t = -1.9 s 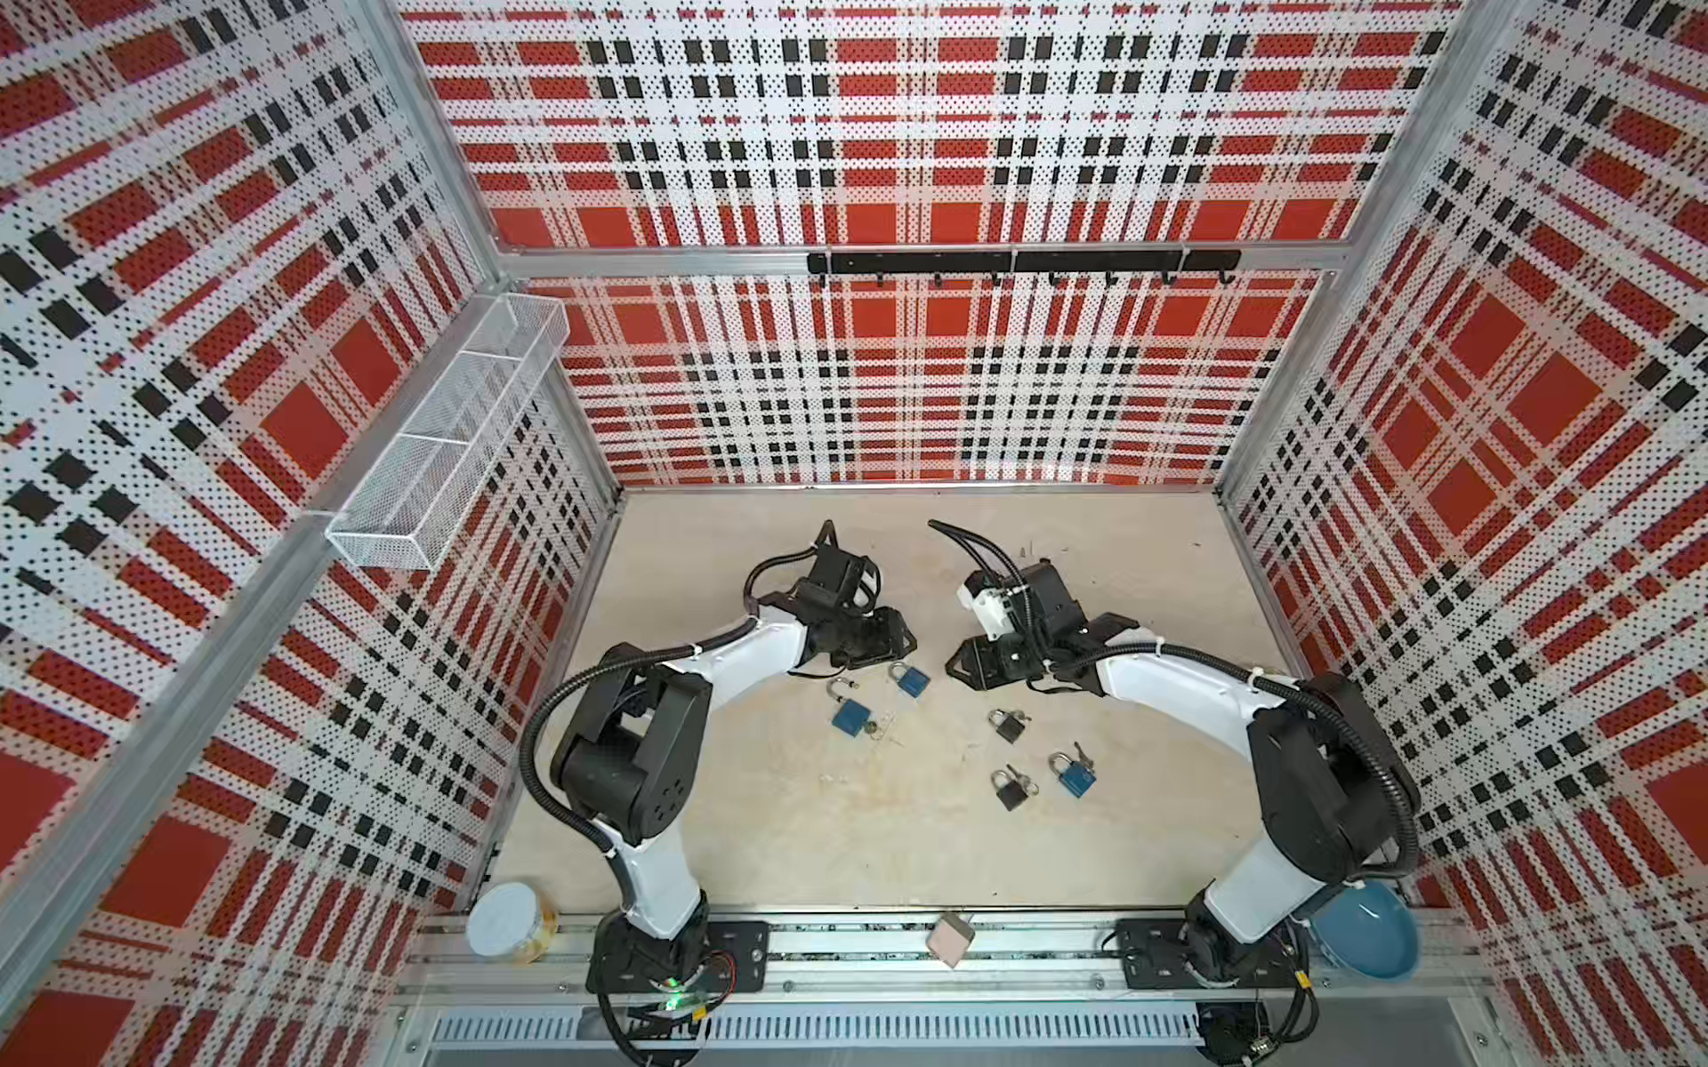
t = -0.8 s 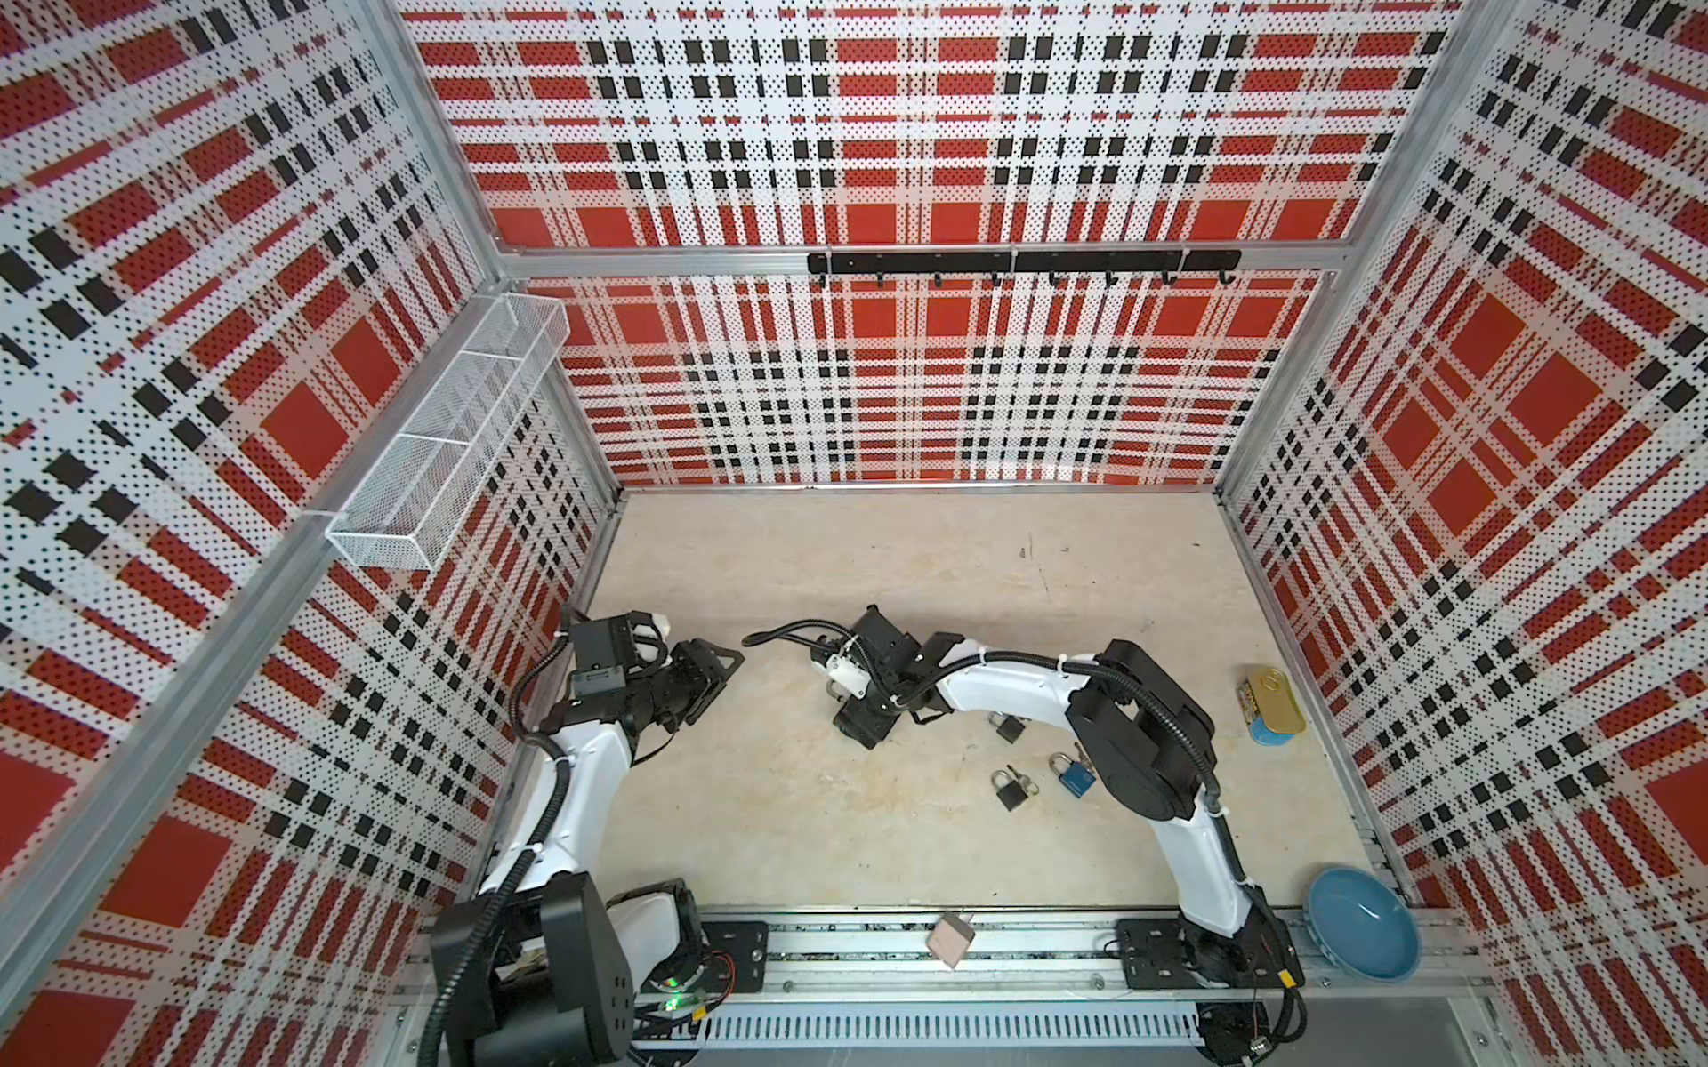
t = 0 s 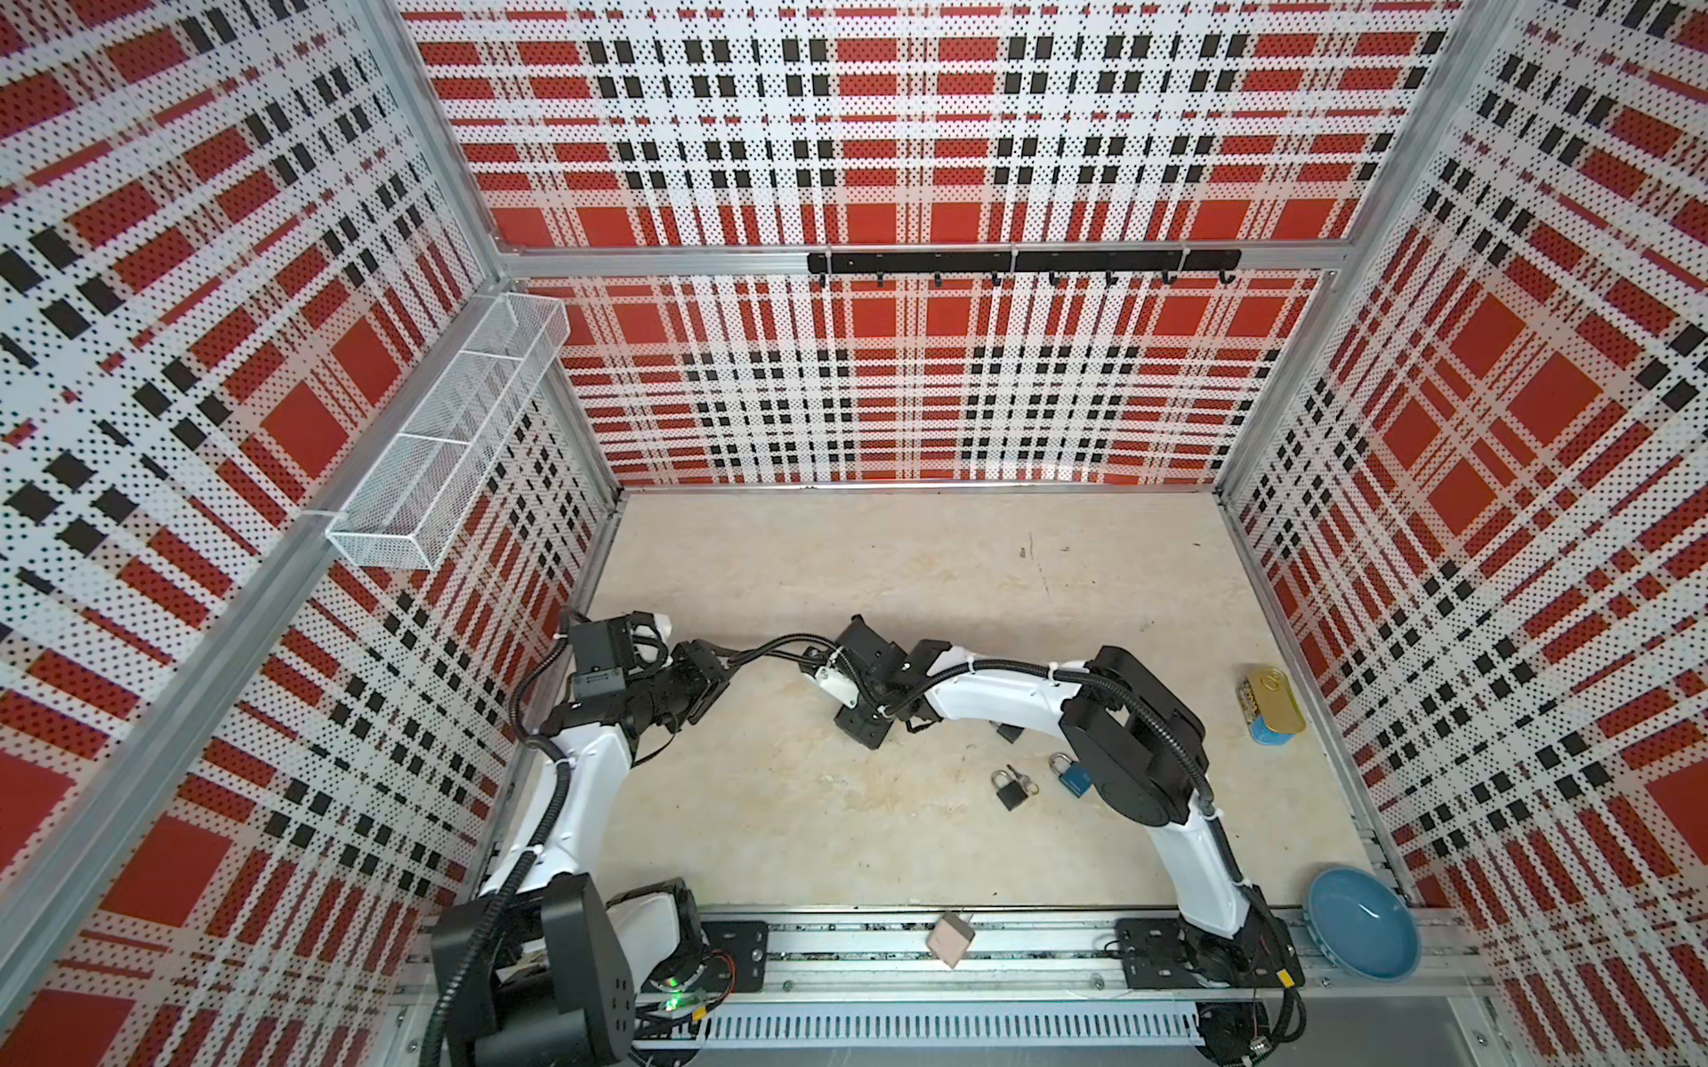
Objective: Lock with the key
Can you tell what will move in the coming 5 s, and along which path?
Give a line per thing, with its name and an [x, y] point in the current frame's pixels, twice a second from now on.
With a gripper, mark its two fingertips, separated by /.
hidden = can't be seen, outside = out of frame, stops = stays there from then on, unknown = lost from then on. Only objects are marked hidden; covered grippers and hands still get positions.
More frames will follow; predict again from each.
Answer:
large blue padlock: hidden [865, 683] [897, 691] [903, 685] [905, 682] [905, 677] [905, 666] [913, 624] stops
silver padlock key: hidden hidden hidden hidden hidden hidden [931, 678] [942, 643] [950, 632] hidden hidden
robot's left gripper: [728, 679]/[744, 658] [805, 634]/[823, 624] [862, 611]/[872, 604] [879, 642]/[888, 635] [882, 647]/[890, 641] [893, 655]/[897, 652] [887, 645]/[888, 644] [897, 597]/[898, 596] [905, 589]/[906, 588] [906, 579]/[907, 578] [886, 582]/[889, 579]
robot's right gripper: [848, 724]/[861, 703] [864, 704]/[878, 679] [897, 712]/[912, 689] [900, 701]/[915, 680] [903, 694]/[918, 675] [902, 694]/[917, 674] [929, 668]/[955, 647] [941, 615]/[951, 600] [925, 618]/[929, 606] [923, 619]/[924, 615] [926, 633]/[928, 630]

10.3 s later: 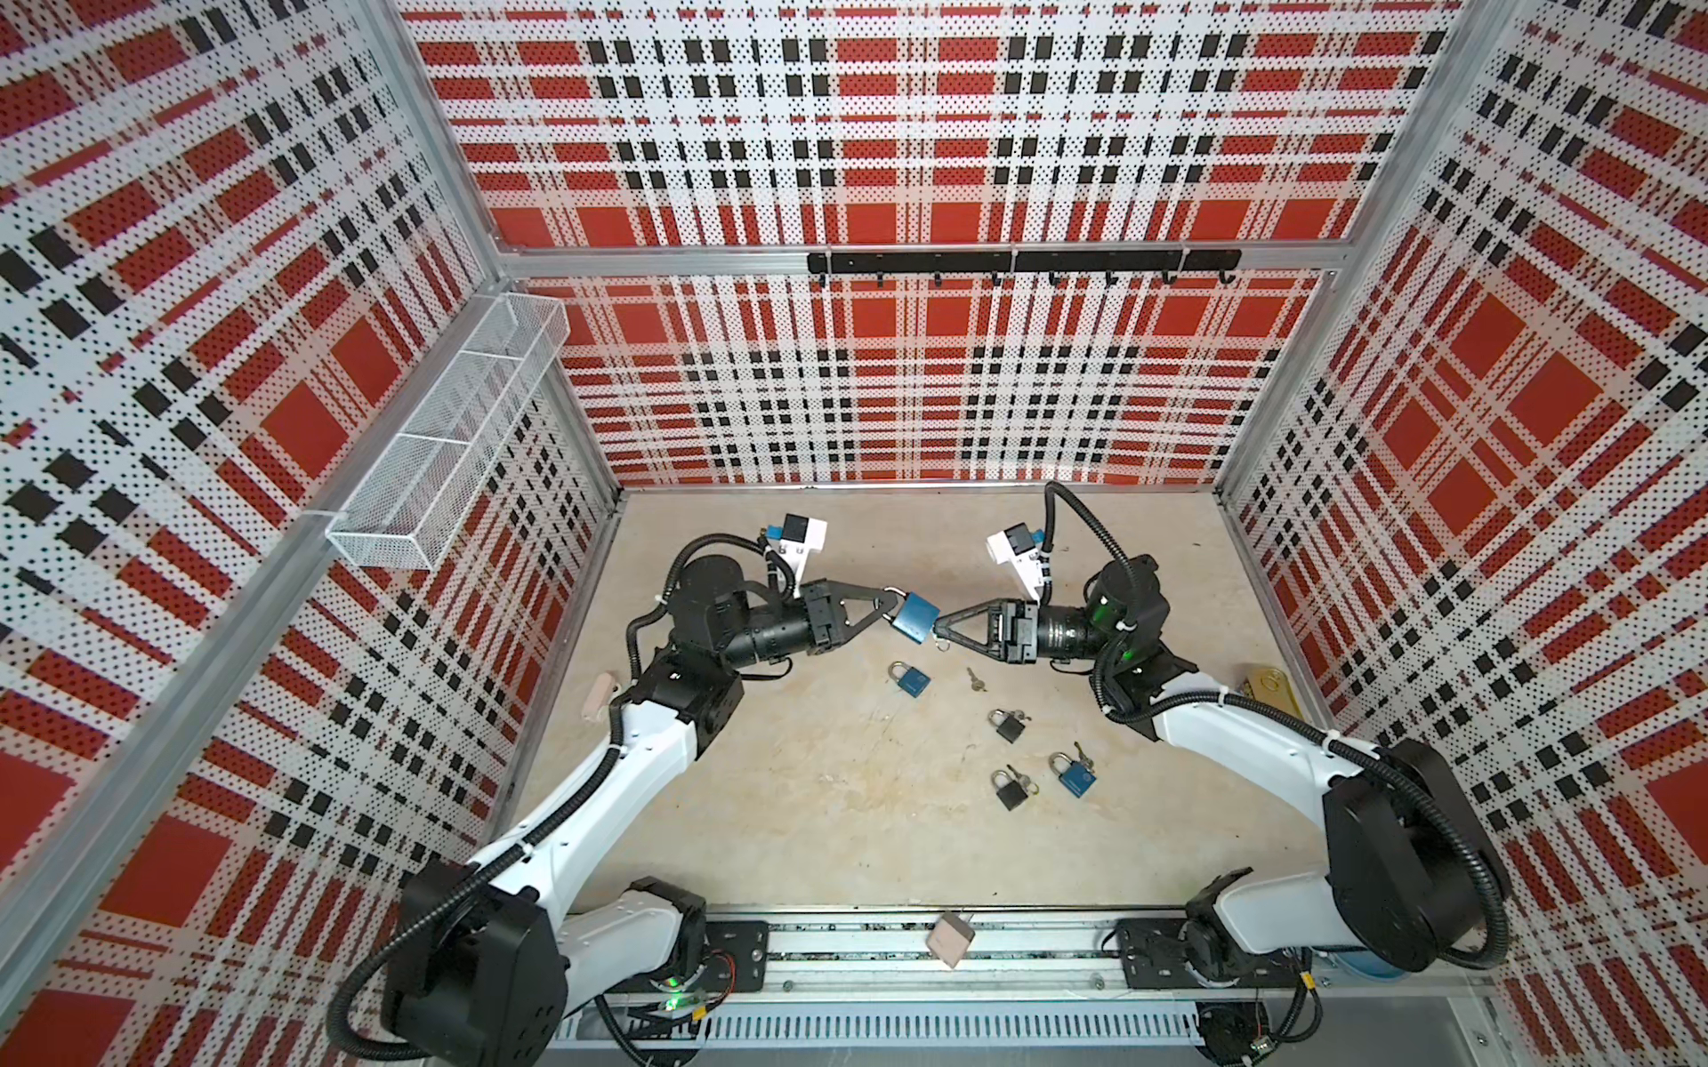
large blue padlock: [910, 616] [907, 619] [908, 671] [913, 742] [917, 784] stops
silver padlock key: [937, 635] [934, 638] [966, 646] [998, 663] [984, 693] [960, 717] [942, 731] [940, 748] stops
robot's left gripper: [893, 601]/[895, 600] [887, 598]/[888, 597] [855, 597]/[856, 595] [907, 747]/[909, 746] [913, 766]/[916, 765] [914, 754]/[923, 753] [893, 757]/[912, 756] [879, 739]/[899, 738] [867, 726]/[887, 725] [858, 720]/[878, 717] [856, 717]/[875, 714]
robot's right gripper: [935, 628]/[935, 627] [933, 632]/[933, 632] [969, 657]/[969, 657] [1004, 661]/[1004, 661] [987, 698]/[987, 698] [972, 720]/[972, 720] [950, 732]/[950, 732] [942, 738]/[951, 737] [957, 703]/[966, 702] [978, 680]/[988, 680] [964, 675]/[972, 675]

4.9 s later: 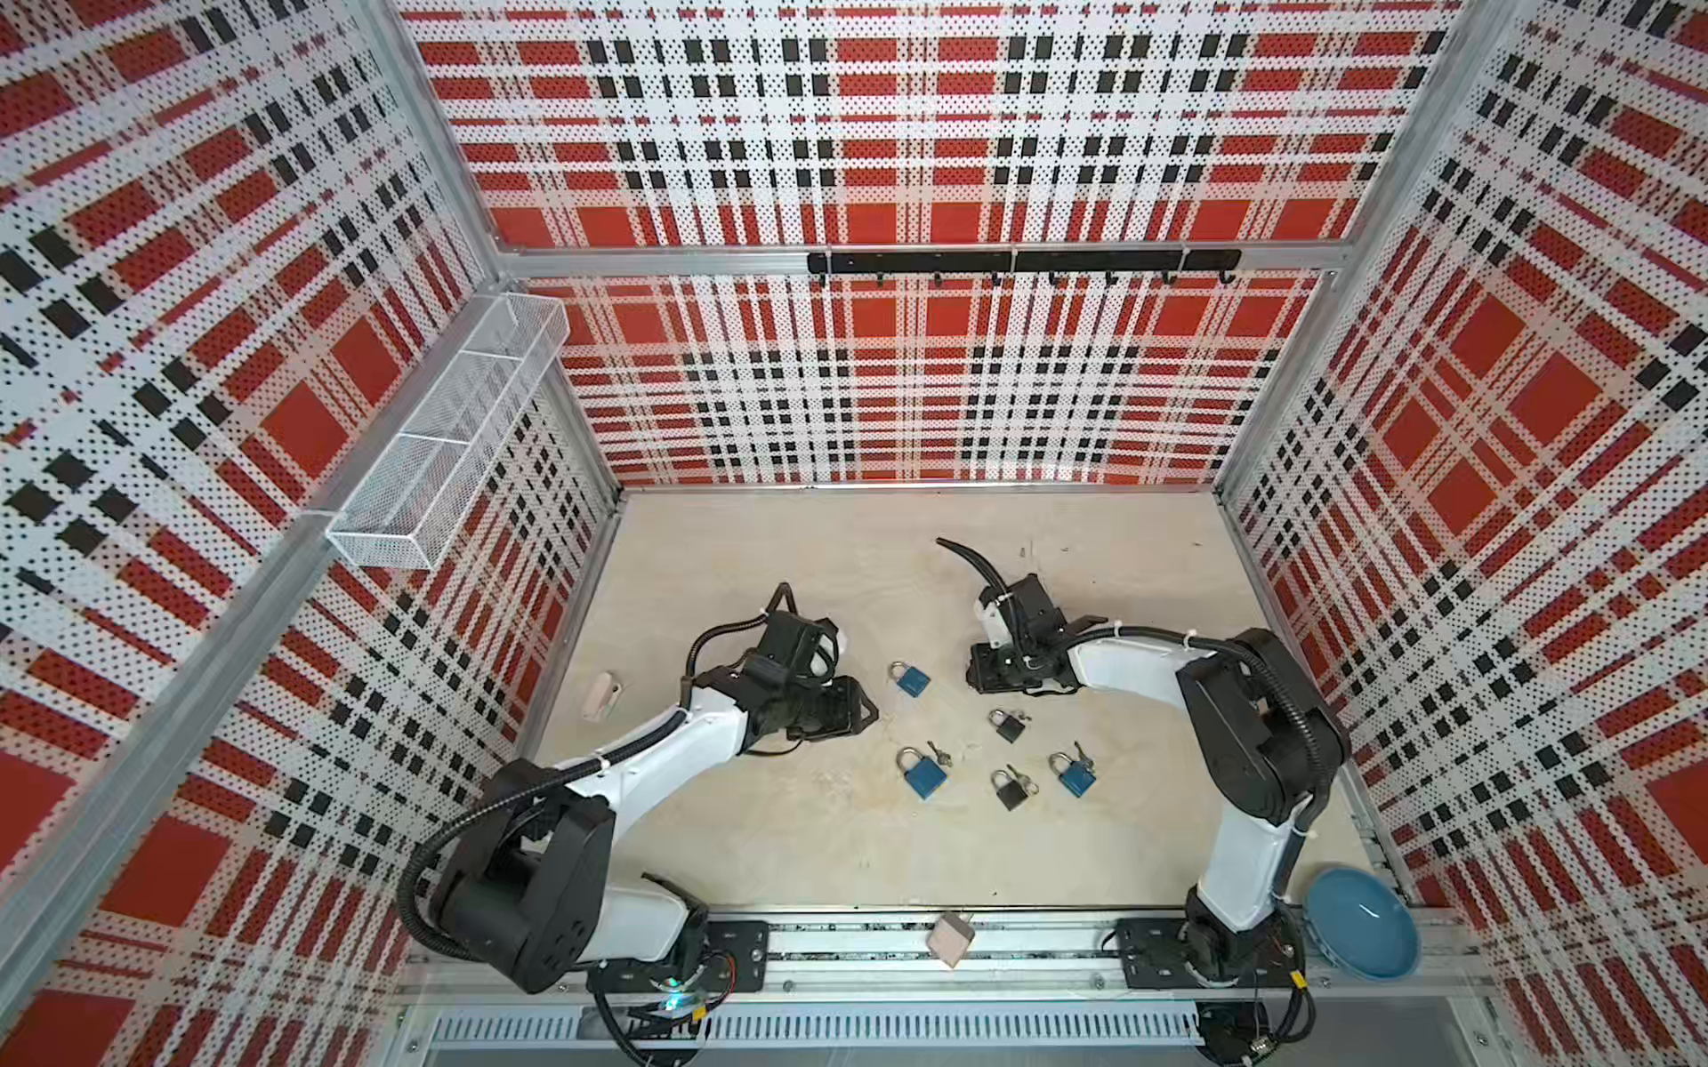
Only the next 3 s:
robot's left gripper: [856, 718]/[875, 715] [852, 714]/[871, 711] [767, 632]/[807, 629] [665, 648]/[718, 635] [684, 632]/[739, 627] [693, 617]/[756, 618] [694, 616]/[757, 617]
robot's right gripper: [967, 677]/[976, 677] [943, 669]/[951, 668] [990, 619]/[1021, 617] [1109, 622]/[1170, 633] [1115, 633]/[1179, 635] [1107, 623]/[1170, 622] [1107, 623]/[1169, 622]

